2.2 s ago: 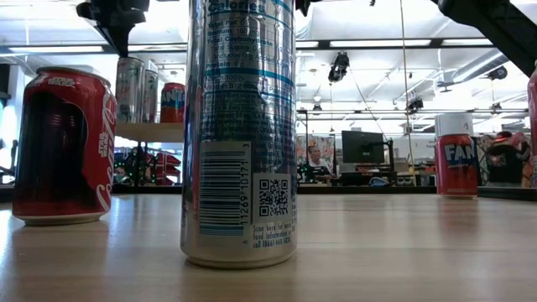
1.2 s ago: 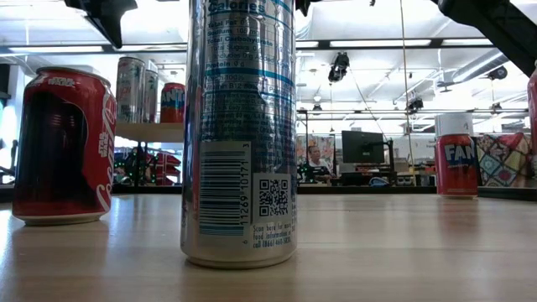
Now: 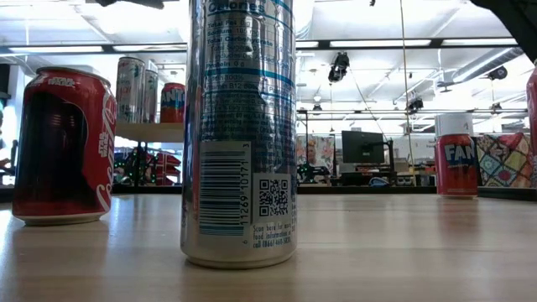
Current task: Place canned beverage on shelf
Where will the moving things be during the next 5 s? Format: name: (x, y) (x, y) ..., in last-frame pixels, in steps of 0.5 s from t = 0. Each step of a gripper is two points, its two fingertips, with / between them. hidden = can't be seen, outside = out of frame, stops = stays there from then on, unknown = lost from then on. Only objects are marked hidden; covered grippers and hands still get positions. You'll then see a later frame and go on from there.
robot's left gripper: (162, 8)/(162, 8) outside outside outside outside outside outside outside stops
robot's right gripper: (226, 26)/(226, 26) (275, 23)/(275, 23) outside outside outside outside (535, 28)/(535, 29) outside/(533, 42) outside outside outside

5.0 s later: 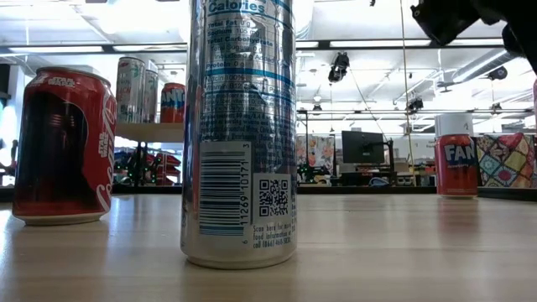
red cola can: (535, 141) hidden (535, 138) (445, 38) (331, 23) hidden hidden hidden hidden (275, 59) (272, 60)
robot's left gripper: outside outside outside outside outside outside outside outside (203, 23)/(203, 25) (220, 35)/(221, 36) (233, 62)/(236, 63)
robot's right gripper: outside outside outside outside/(433, 37) outside/(329, 25) (266, 22)/(279, 42) (262, 61)/(273, 72) (270, 56)/(278, 66) (288, 39)/(291, 50) (268, 52)/(277, 64) (264, 56)/(271, 65)

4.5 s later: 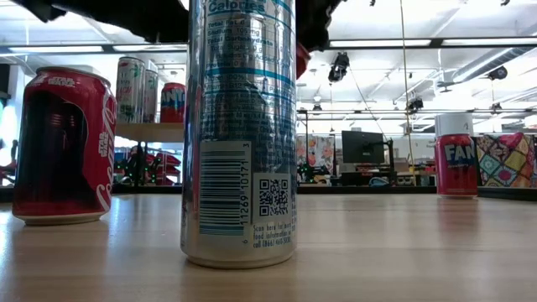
robot's left gripper: (220, 35)/(221, 36) (233, 62)/(236, 63) (238, 70)/(243, 73) (238, 73)/(244, 77) (240, 79)/(246, 90) (242, 77)/(249, 84) (245, 70)/(250, 74) outside outside outside outside
robot's right gripper: (268, 52)/(277, 64) (264, 56)/(271, 65) (258, 50)/(265, 61) (255, 47)/(263, 59) (253, 44)/(262, 58) (251, 43)/(261, 58) (254, 11)/(266, 39) outside outside outside outside

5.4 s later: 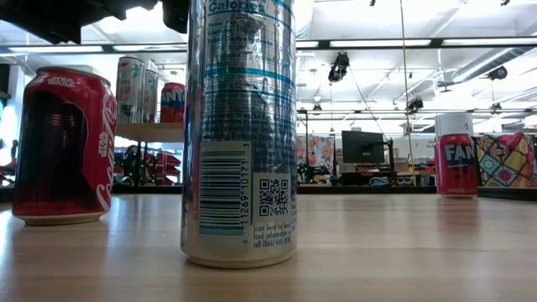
robot's right gripper: outside outside (220, 40)/(231, 54) (230, 67)/(247, 78) (229, 78)/(248, 87) (228, 84)/(248, 93) (226, 86)/(249, 95) (222, 82)/(246, 93) (222, 82)/(246, 92) (221, 83)/(244, 92) (222, 77)/(245, 86)

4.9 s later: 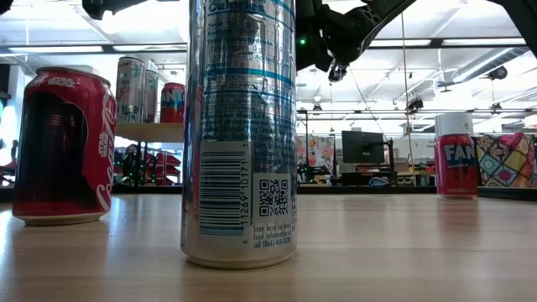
robot's right gripper: (222, 80)/(244, 88) (223, 72)/(246, 81) (220, 58)/(243, 69) (226, 27)/(247, 40) (249, 15)/(263, 25) (269, 52)/(269, 52) (262, 90)/(262, 90) (258, 98)/(258, 98) stops

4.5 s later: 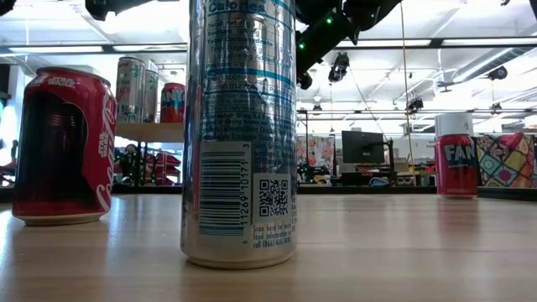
robot's right gripper: (255, 96)/(255, 96) (255, 96)/(255, 96) (258, 94)/(258, 94) (271, 70)/(271, 70) (284, 48)/(284, 48) (301, 45)/(301, 45) (317, 54)/(317, 54) (344, 64)/(344, 64) (407, 88)/(407, 88) (431, 109)/(431, 109) (439, 121)/(439, 121)

